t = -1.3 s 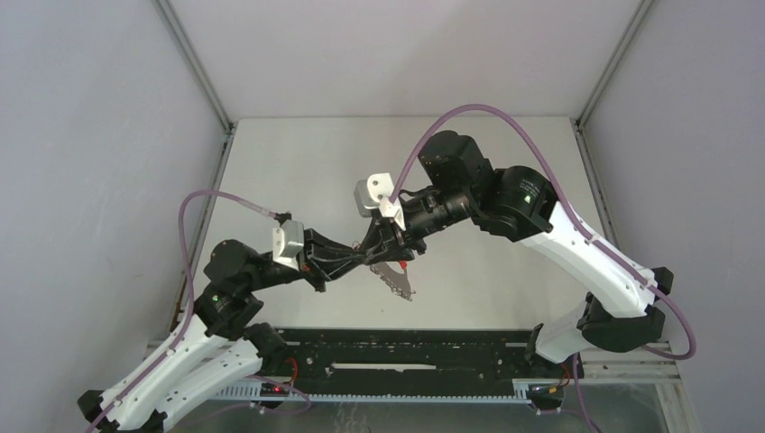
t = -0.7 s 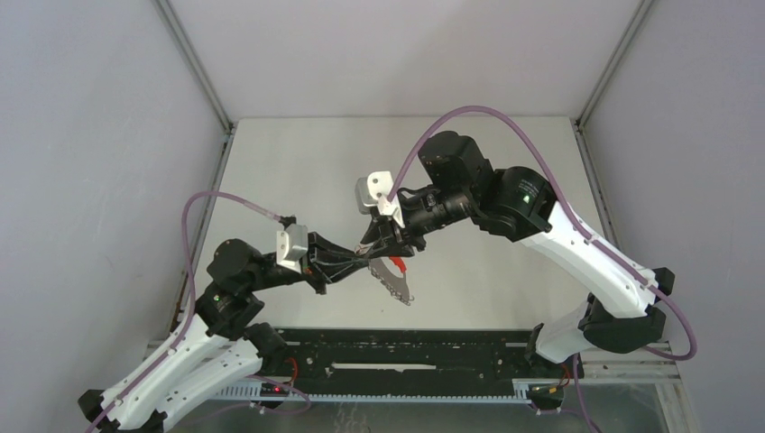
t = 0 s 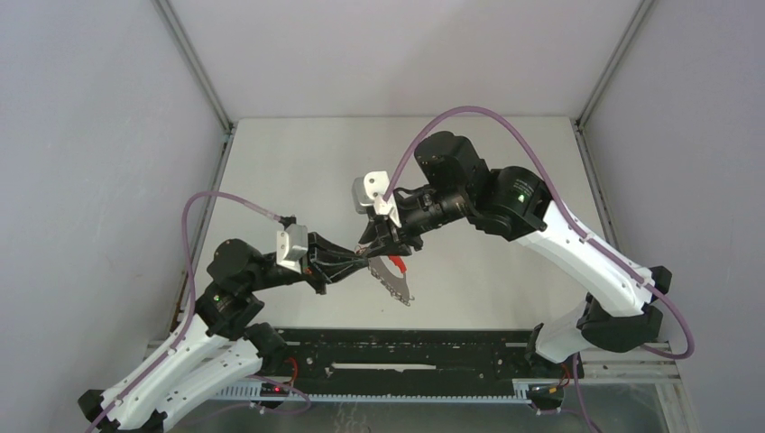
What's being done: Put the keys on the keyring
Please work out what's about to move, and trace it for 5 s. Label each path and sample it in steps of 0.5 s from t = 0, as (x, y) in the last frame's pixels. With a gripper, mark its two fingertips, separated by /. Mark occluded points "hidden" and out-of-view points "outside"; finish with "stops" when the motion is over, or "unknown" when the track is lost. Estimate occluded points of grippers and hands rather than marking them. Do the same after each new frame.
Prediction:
metal keyring holder with red handle: (391, 278) (382, 272) (374, 266) (377, 271) (388, 291) (384, 295) (378, 291) (373, 288) (373, 286) (374, 275) (377, 275)
key with red tag: (360, 251) (361, 251) (362, 251) (366, 255) (367, 263) (364, 272) (360, 280) (357, 280) (359, 275) (367, 252) (372, 254)
robot's left gripper: (374, 259)/(374, 259) (374, 258)/(374, 258) (374, 255)/(374, 258) (359, 261)/(362, 277) (362, 245)/(366, 273) (366, 273)/(365, 289) (363, 271)/(363, 273) (363, 272)/(363, 272) (363, 271)/(363, 271) (365, 268)/(366, 273) (363, 245)/(368, 266)
robot's right gripper: (363, 255)/(361, 243) (362, 253)/(361, 247) (361, 248)/(361, 248) (371, 253)/(371, 253) (373, 273)/(373, 273) (368, 274)/(368, 274) (365, 274)/(365, 274) (367, 270)/(367, 270) (367, 263)/(367, 263) (369, 252)/(369, 252) (377, 253)/(377, 253)

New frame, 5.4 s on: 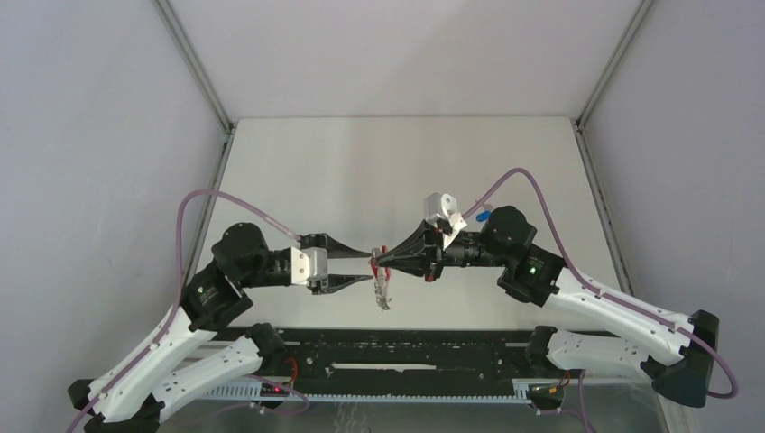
robot's left gripper: (372, 257)/(374, 275) (373, 265)/(373, 268) (372, 267)/(372, 267) (370, 259)/(370, 259) (369, 260)/(369, 260) (367, 261)/(367, 261) (366, 261)/(366, 261) (364, 251)/(367, 266) (365, 245)/(368, 262) (364, 255)/(364, 255) (362, 262)/(362, 262)
robot's right gripper: (376, 260)/(376, 260) (371, 265)/(371, 265) (372, 265)/(371, 253) (374, 255)/(374, 240) (373, 265)/(373, 256) (370, 264)/(370, 260) (367, 261)/(367, 257) (372, 256)/(372, 256) (375, 259)/(375, 259) (369, 262)/(369, 262) (369, 255)/(369, 255)

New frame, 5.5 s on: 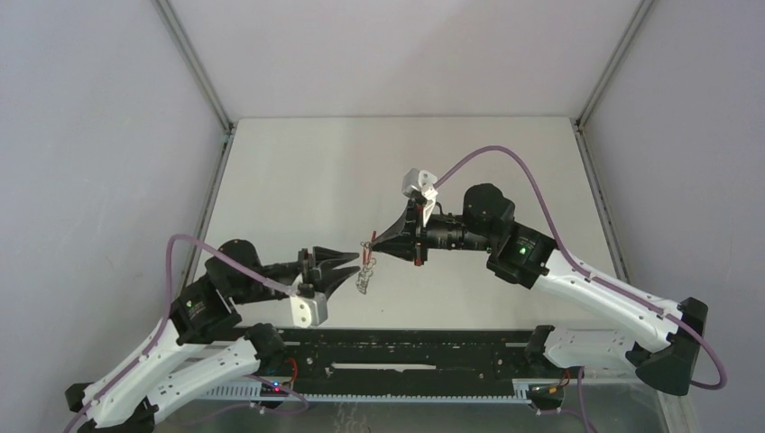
metal keyring holder with red handle: (367, 264) (379, 276) stops
key with red tag: (365, 254) (365, 261) (367, 263) (366, 262) (369, 264) (369, 268) (370, 270) (371, 270) (370, 272) (368, 266) (369, 263)
robot's left gripper: (360, 257)/(361, 266) (361, 246)/(363, 257) (366, 253)/(367, 258) (363, 265)/(364, 277) (368, 265)/(368, 265) (365, 254)/(366, 267) (364, 254)/(365, 266) (370, 261)/(370, 268) (370, 266)/(370, 266) stops
robot's right gripper: (371, 244)/(371, 244) (370, 253)/(370, 253) (370, 254)/(370, 254) (372, 255)/(372, 255) (373, 256)/(373, 256) (373, 257)/(373, 257) (376, 260)/(376, 260) (376, 263)/(376, 263) (376, 264)/(376, 264) (374, 259)/(374, 259) (372, 257)/(372, 257)

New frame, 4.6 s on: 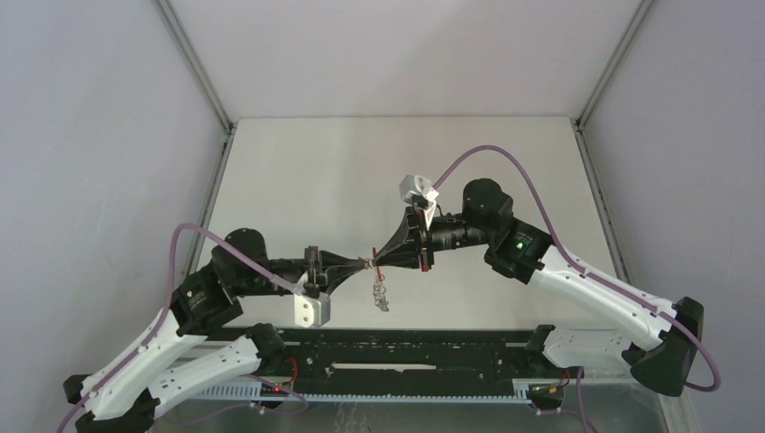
robot's left gripper: (366, 266)/(366, 266) (369, 269)/(369, 273) (367, 265)/(368, 281) (375, 246)/(376, 253) (377, 262)/(377, 269) (378, 260)/(378, 260) (374, 263)/(374, 263) (373, 259)/(373, 259) (373, 260)/(373, 260) (366, 253)/(367, 265) (369, 247)/(369, 257)
robot's right gripper: (373, 258)/(373, 258) (372, 257)/(372, 257) (378, 259)/(378, 259) (379, 256)/(379, 256) (379, 259)/(379, 259) (378, 259)/(378, 259) (386, 250)/(384, 237) (378, 266)/(377, 257) (375, 260)/(375, 260) (384, 258)/(384, 258) (377, 254)/(377, 254)

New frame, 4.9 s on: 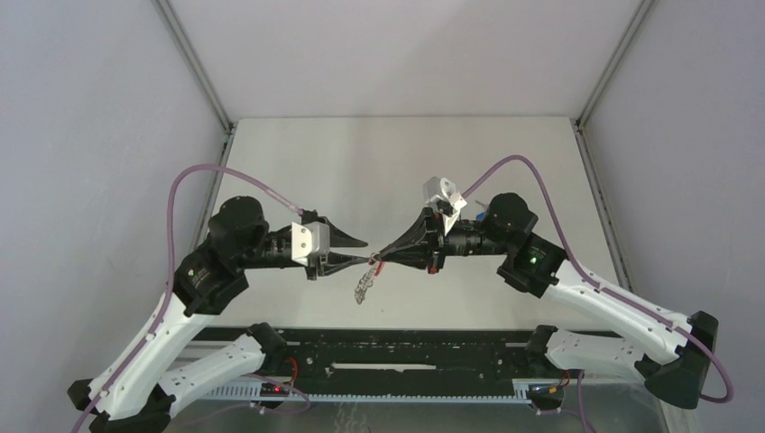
metal keyring holder with red handle: (369, 278) (372, 275) (374, 274) (381, 265) (377, 273) (371, 286) (376, 277) (375, 275) (371, 281) (373, 280) (378, 280)
key with red tag: (373, 260) (371, 254) (370, 260) (369, 262) (366, 269) (364, 276) (368, 271) stops
robot's left gripper: (369, 246)/(369, 258) (369, 259)/(369, 259) (366, 262)/(366, 262) (369, 245)/(372, 269) (373, 257)/(373, 268) stops
robot's right gripper: (378, 255)/(378, 255) (374, 248)/(374, 248) (374, 248)/(374, 248) (375, 252)/(375, 252) (374, 253)/(374, 253) (372, 265)/(372, 265) (374, 268)/(373, 261) (370, 253)/(370, 240) (374, 264)/(374, 256) stops

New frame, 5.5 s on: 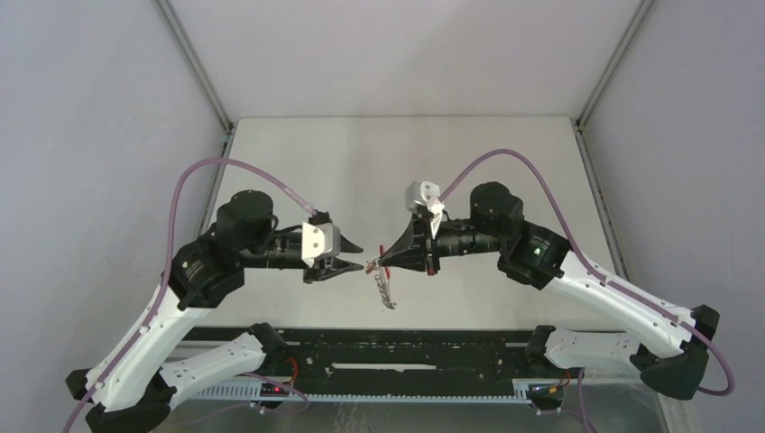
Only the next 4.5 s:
robot's left gripper: (363, 252)/(364, 265) (364, 249)/(364, 261) (364, 251)/(364, 259) (364, 254)/(364, 263) (367, 254)/(367, 254) (365, 266)/(365, 266) (367, 266)/(366, 275) (363, 256)/(363, 260) (362, 256)/(363, 269) (360, 242)/(369, 283)
robot's right gripper: (379, 261)/(379, 261) (375, 260)/(375, 260) (374, 255)/(374, 255) (373, 255)/(373, 255) (372, 256)/(372, 256) (370, 257)/(370, 257) (368, 257)/(368, 257) (367, 257)/(367, 257) (368, 256)/(368, 256) (376, 244)/(376, 244)

